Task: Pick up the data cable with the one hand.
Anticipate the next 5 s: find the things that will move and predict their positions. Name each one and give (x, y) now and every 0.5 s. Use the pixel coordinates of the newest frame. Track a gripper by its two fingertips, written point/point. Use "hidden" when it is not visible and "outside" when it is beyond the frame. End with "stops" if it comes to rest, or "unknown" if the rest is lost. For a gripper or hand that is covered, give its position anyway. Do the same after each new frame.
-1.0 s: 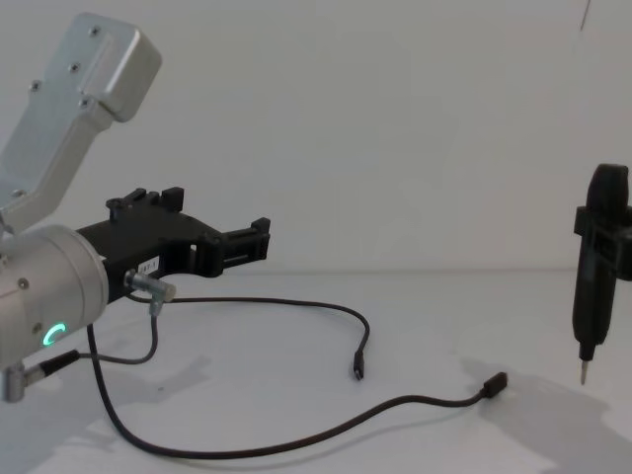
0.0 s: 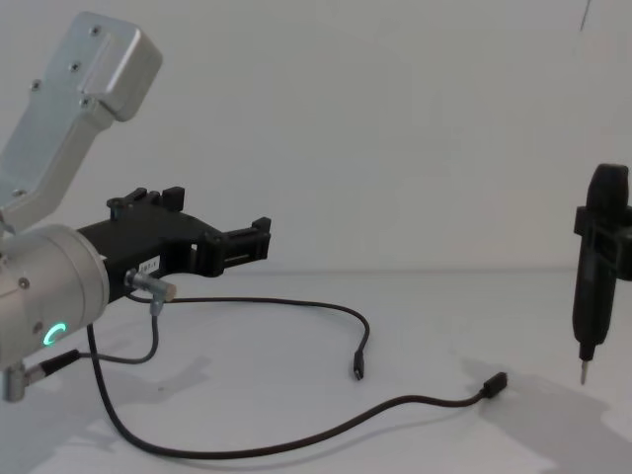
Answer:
black data cable: (276, 389) (276, 389) (276, 389) (276, 389) (276, 389) (276, 389) (276, 389) (276, 389) (275, 385) (278, 364) (279, 358)
black voltage tester pen: (597, 267) (597, 267) (597, 267) (597, 267) (597, 267) (597, 267) (597, 267) (597, 267) (599, 250) (591, 169) (575, 155)
left gripper: (265, 240)/(176, 200) (296, 250)/(212, 208) (338, 271)/(258, 225) (398, 327)/(324, 282) (437, 380)/(371, 339) (451, 408)/(400, 370) (446, 414)/(418, 389) (428, 408)/(423, 400) (430, 398)/(425, 390) (436, 350)/(431, 343) (437, 335)/(432, 327)
right gripper: (582, 221)/(606, 219) (582, 221)/(606, 219) (582, 221)/(606, 219) (582, 221)/(606, 219) (582, 221)/(606, 219) (582, 221)/(606, 219) (582, 221)/(606, 219) (582, 221)/(606, 219) (584, 205)/(608, 203) (578, 123)/(602, 125) (562, 110)/(588, 113)

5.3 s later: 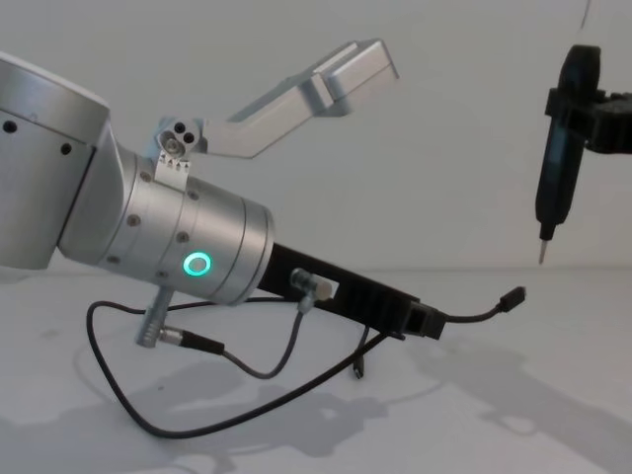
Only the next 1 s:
black voltage tester pen: (565, 146) (550, 165) (546, 174)
right gripper: (553, 103)/(579, 106) (540, 122)/(566, 124) (535, 131)/(561, 133)

